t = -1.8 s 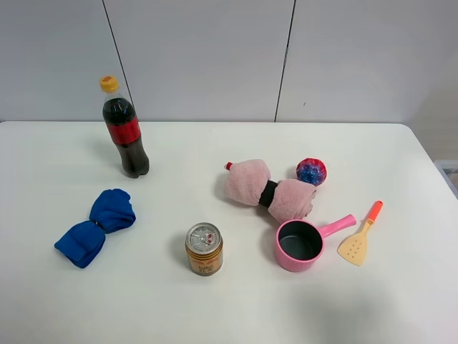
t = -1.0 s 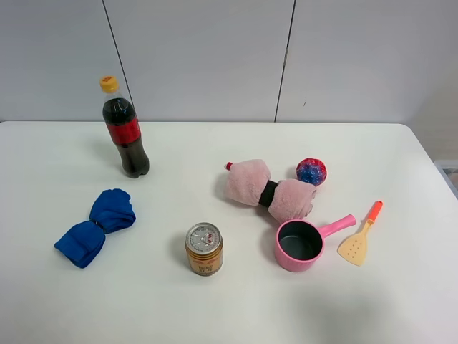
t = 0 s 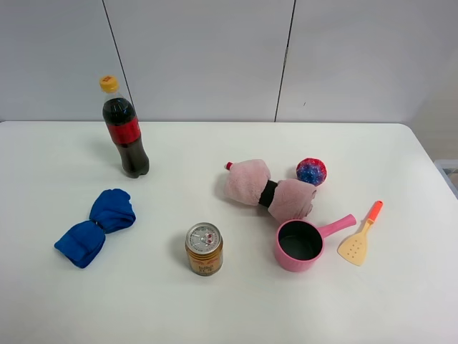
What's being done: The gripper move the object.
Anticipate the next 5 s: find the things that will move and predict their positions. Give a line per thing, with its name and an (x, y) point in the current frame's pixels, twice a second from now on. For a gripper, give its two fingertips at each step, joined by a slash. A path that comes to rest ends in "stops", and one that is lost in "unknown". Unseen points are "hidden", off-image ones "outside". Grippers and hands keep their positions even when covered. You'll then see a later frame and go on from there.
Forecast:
rolled pink towel with black band: (270, 191) (270, 191) (270, 191) (270, 191) (270, 191) (268, 191) (267, 192) (267, 192) (266, 169) (282, 128) (342, 114)
black robot gripper: outside outside (321, 150)/(343, 143) (293, 185)/(311, 172) (265, 209)/(284, 189) (251, 213)/(272, 189) (256, 216)/(275, 188) (259, 216)/(273, 192) (258, 195)/(270, 175) (269, 155)/(284, 136) (308, 131)/(333, 114)

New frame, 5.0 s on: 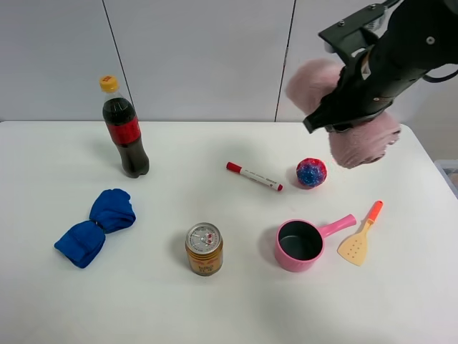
rolled pink towel with black band: (342, 114) (423, 102) (408, 116) (374, 140) (370, 145) (366, 149) (362, 152) stops
black robot gripper: (308, 131)/(333, 114) (389, 113)/(418, 105) (373, 116)/(411, 115) (351, 139)/(386, 136) (347, 145)/(387, 143) (344, 152)/(387, 149) (341, 148)/(386, 145) (337, 134)/(383, 130) outside outside outside

